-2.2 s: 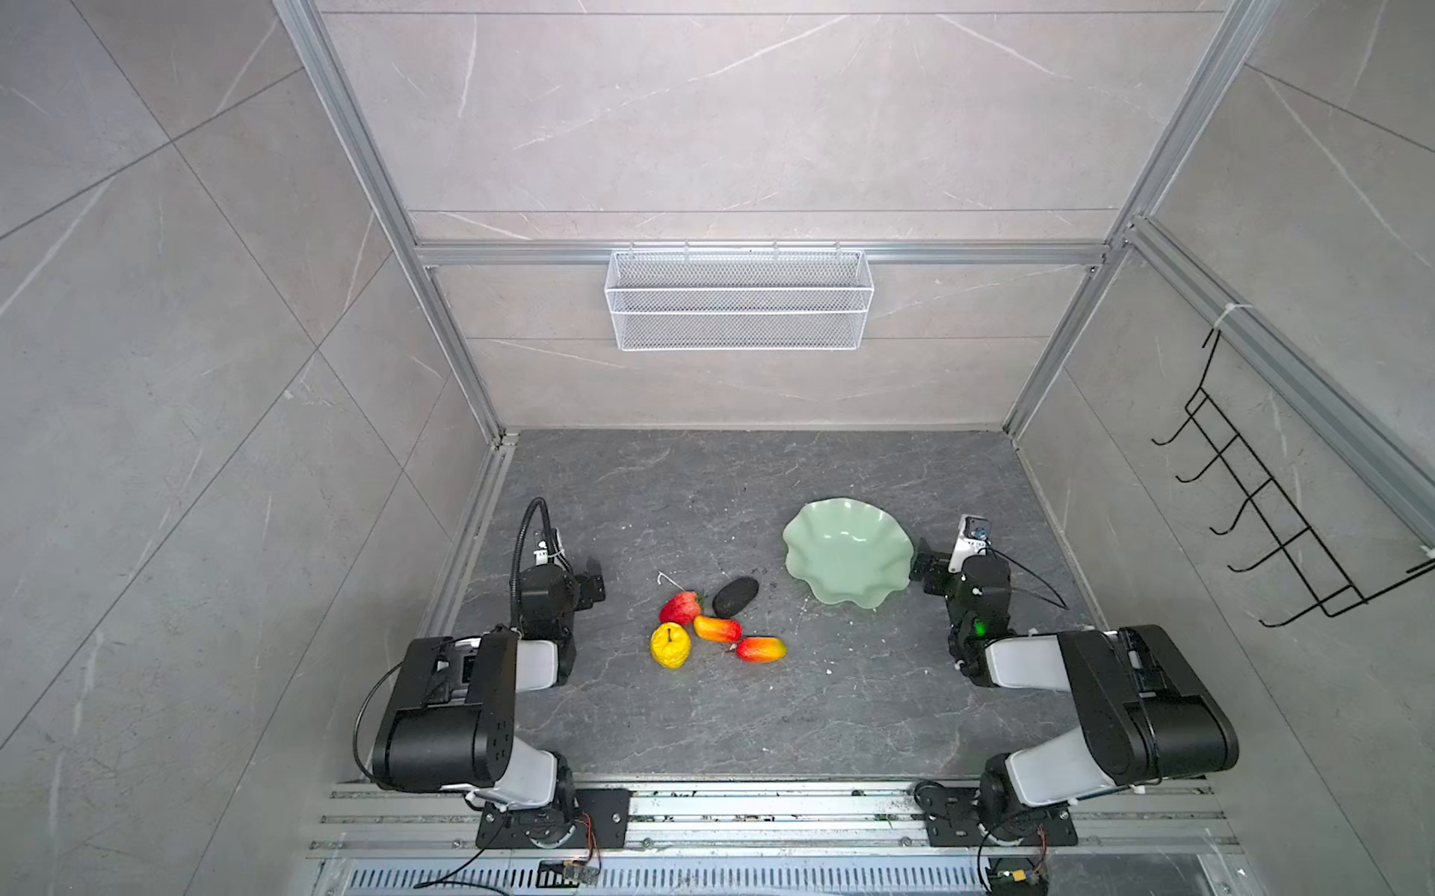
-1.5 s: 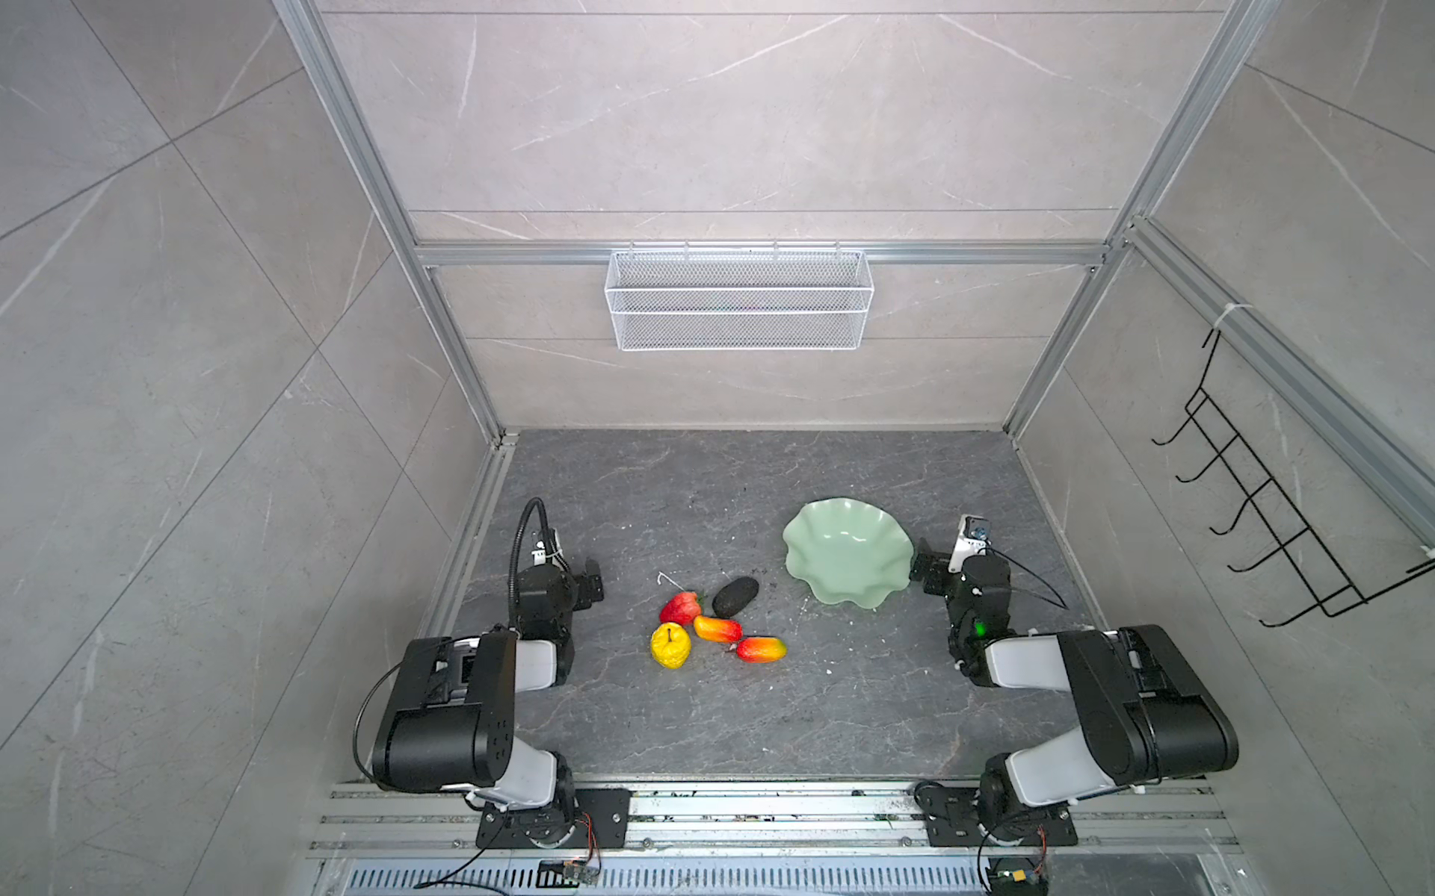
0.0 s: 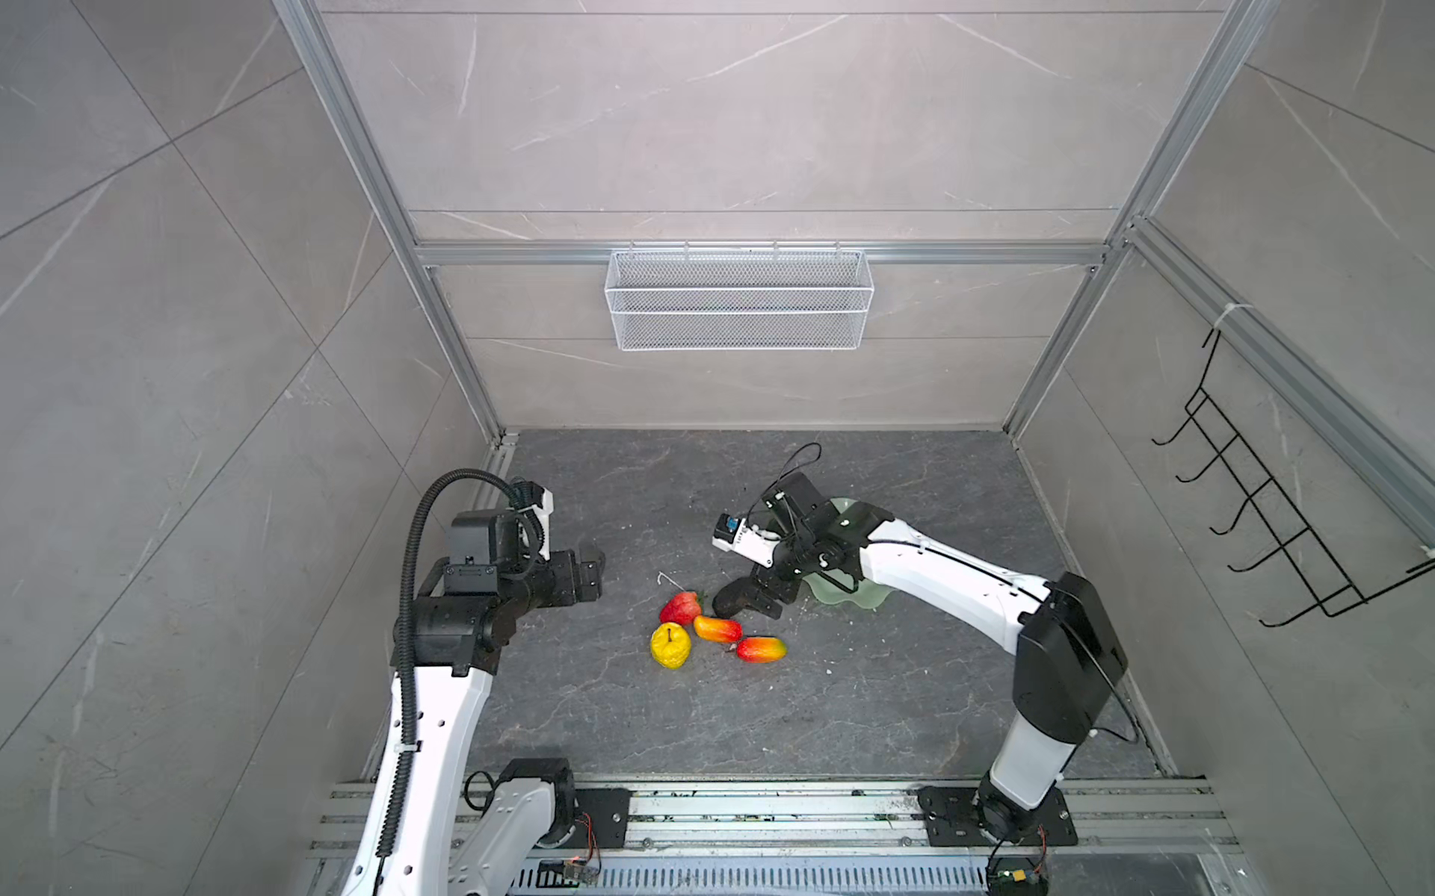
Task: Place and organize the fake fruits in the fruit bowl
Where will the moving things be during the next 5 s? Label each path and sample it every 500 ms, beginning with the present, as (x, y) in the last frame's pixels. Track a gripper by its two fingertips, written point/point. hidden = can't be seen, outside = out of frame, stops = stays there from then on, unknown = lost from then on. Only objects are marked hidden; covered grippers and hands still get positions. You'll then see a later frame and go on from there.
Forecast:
dark avocado: (735, 596) (735, 596) (735, 595) (733, 594) (737, 580) (809, 549) (853, 547) stops
right gripper: (747, 609)/(742, 589) (742, 615)/(737, 586) (738, 615)/(730, 583) (735, 609)/(726, 580) (737, 597)/(731, 567) (800, 562)/(812, 538) (841, 553)/(865, 538) (839, 556)/(867, 542) (808, 549)/(829, 529) (755, 590)/(771, 566) (713, 651)/(728, 624)

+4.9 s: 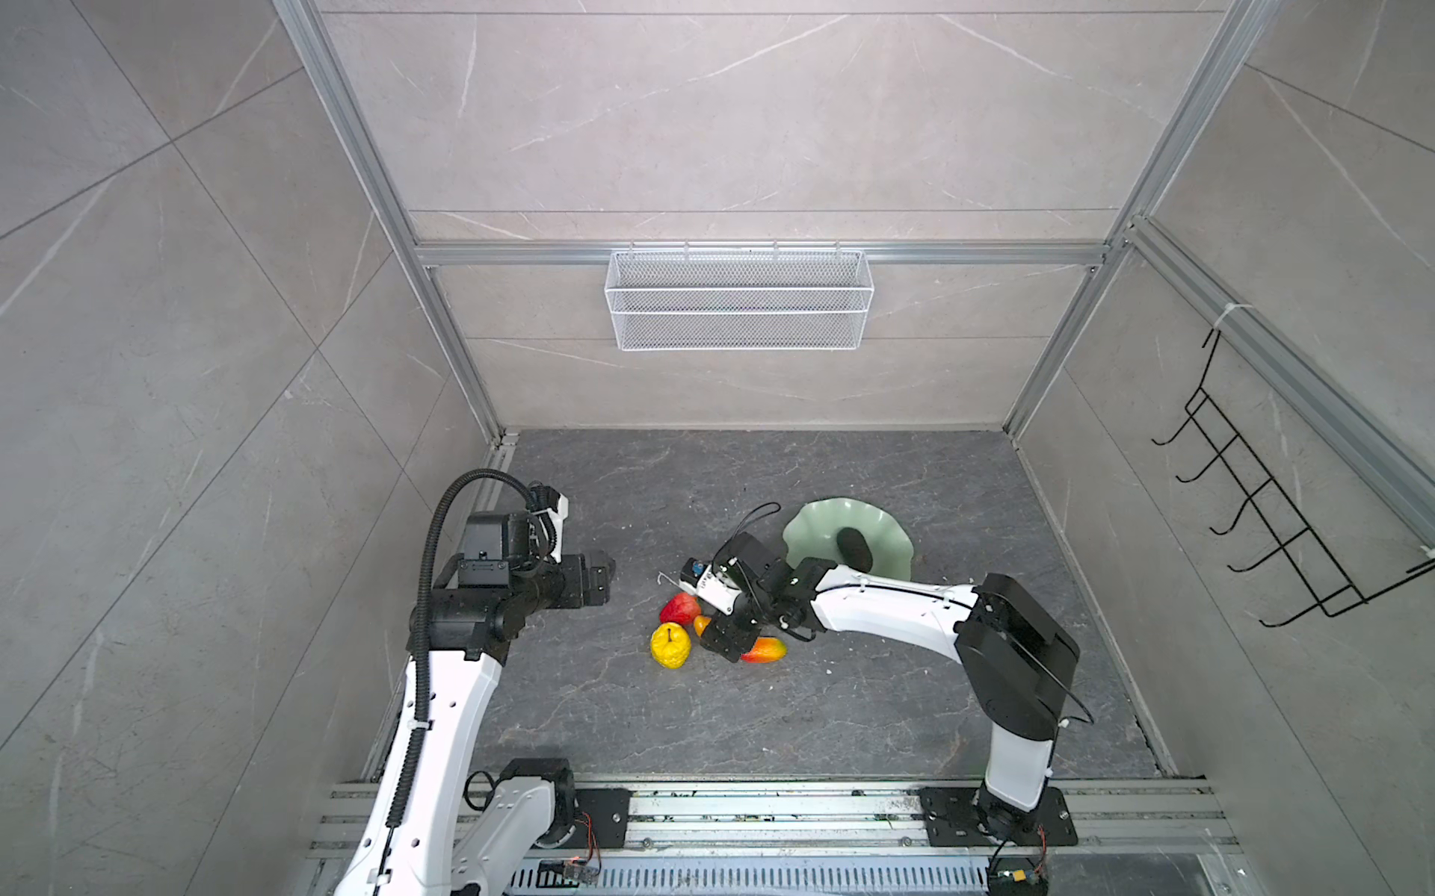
red-orange mango: (717, 629) (715, 632) (724, 589) (807, 524) hidden (833, 558) (834, 558) hidden (834, 558) stops
yellow apple: (670, 645) (670, 645) (670, 645) (670, 645) (670, 645) (670, 645) (670, 645) (670, 645) (670, 645) hidden (685, 620)
right gripper: (713, 652)/(729, 625) (711, 647)/(726, 620) (720, 605)/(738, 580) (806, 546)/(830, 527) (816, 561)/(846, 550) (814, 564)/(848, 553) (784, 567)/(820, 564) (707, 603)/(733, 616) (656, 646)/(686, 668) (648, 642)/(680, 667) (670, 614)/(699, 639)

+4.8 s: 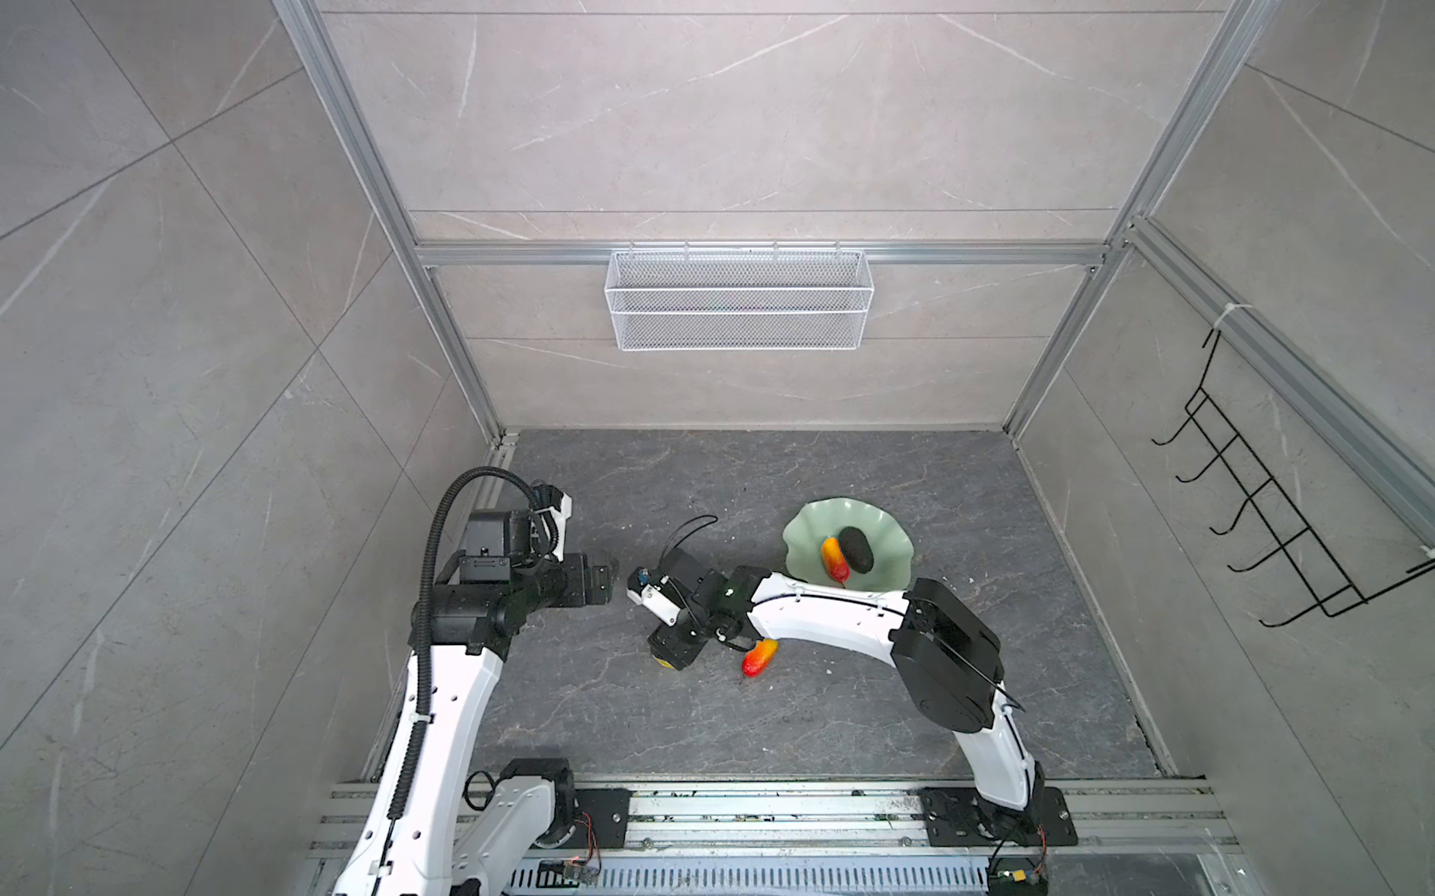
yellow apple: (670, 645) (708, 582) (794, 538) (817, 542) (818, 549) (827, 563) (825, 569) hidden hidden hidden hidden
right gripper: (652, 638)/(682, 663) (697, 577)/(725, 603) (782, 532)/(807, 557) (802, 531)/(827, 558) (803, 538)/(829, 563) (799, 542)/(826, 564) (773, 539)/(800, 566) (684, 605)/(713, 627) (668, 605)/(697, 629) stops

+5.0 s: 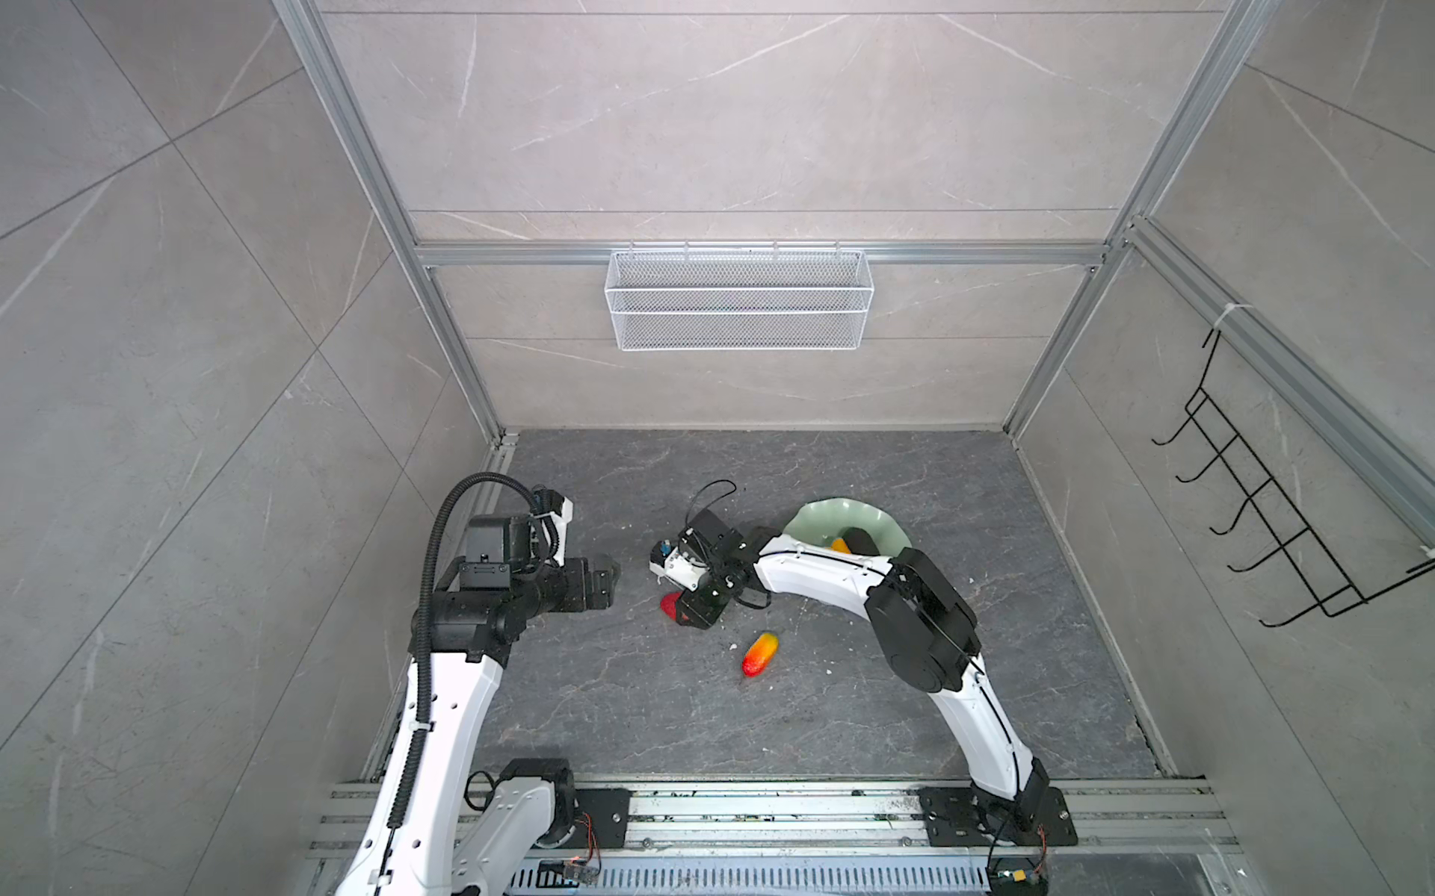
red strawberry: (679, 605) (772, 541) (854, 529) hidden hidden (859, 580) hidden hidden (859, 580) (859, 580) hidden
red-orange mango: (760, 654) (760, 654) (760, 654) (760, 654) (760, 654) (760, 654) (760, 654) (760, 654) (760, 655) (763, 644) (771, 614)
right gripper: (675, 596)/(697, 625) (766, 540)/(788, 566) (849, 534)/(871, 561) (862, 557)/(882, 584) (857, 561)/(873, 589) (839, 566)/(859, 595) (791, 606)/(819, 636) (766, 632)/(789, 667) (753, 646)/(771, 683) (760, 633)/(774, 667) (770, 603)/(782, 636)

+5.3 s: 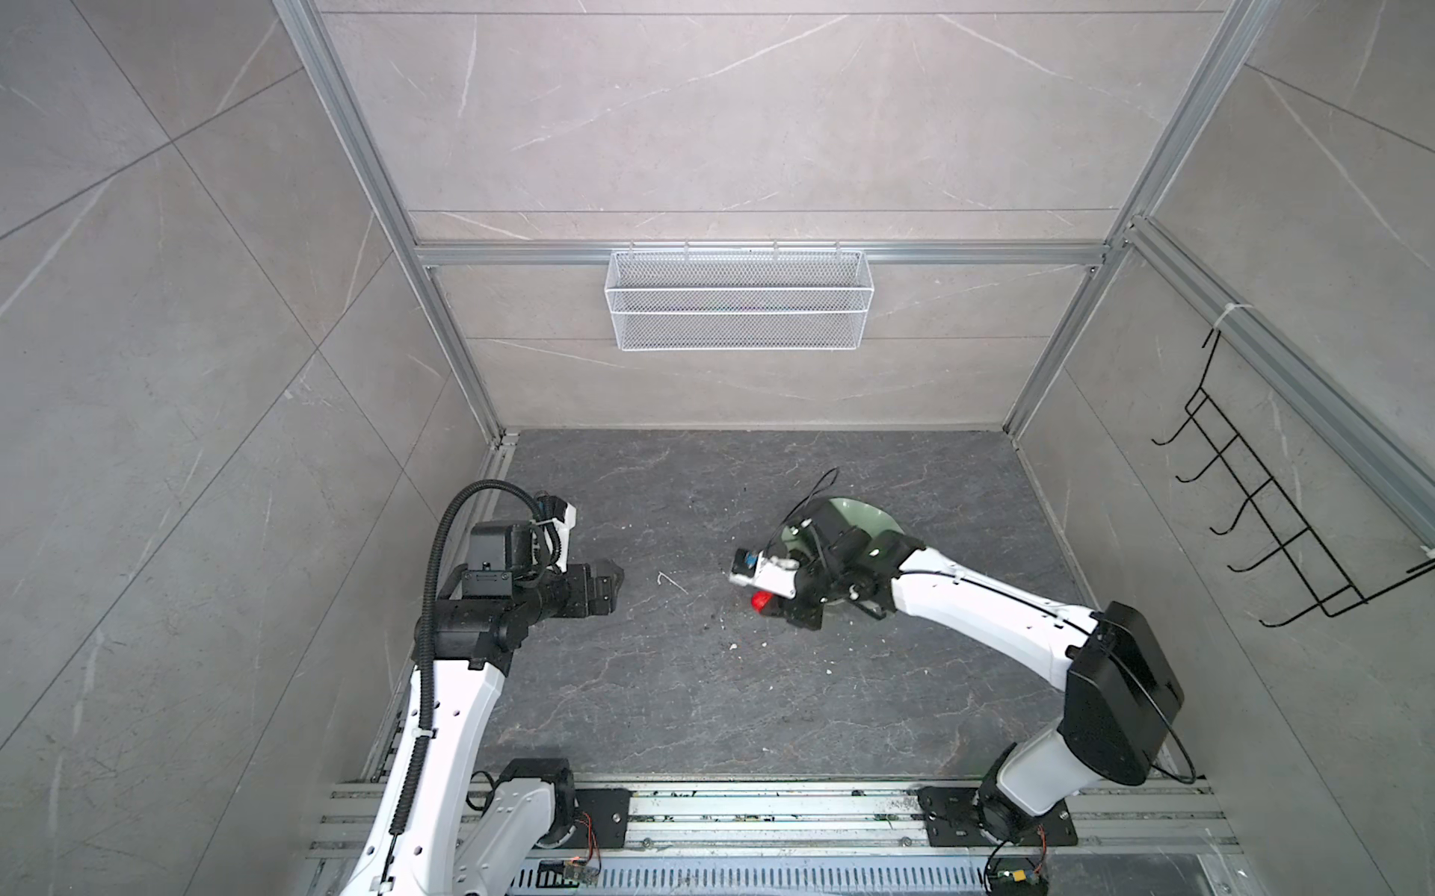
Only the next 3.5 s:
red-orange mango: (776, 596) (837, 514) (832, 509) (832, 509) (836, 517) (834, 517) (828, 516) (823, 515)
left gripper: (621, 573)/(617, 607) (621, 570)/(617, 604) (621, 567)/(617, 601) (621, 563)/(617, 597) (618, 553)/(615, 586) (608, 539)/(609, 569) (600, 567)/(604, 595) (598, 577)/(601, 602)
right gripper: (776, 585)/(787, 618) (840, 502)/(834, 530) (838, 497)/(833, 526) (837, 498)/(833, 527) (860, 506)/(858, 538) (929, 520)/(930, 554) (922, 557)/(917, 587) (908, 561)/(905, 586)

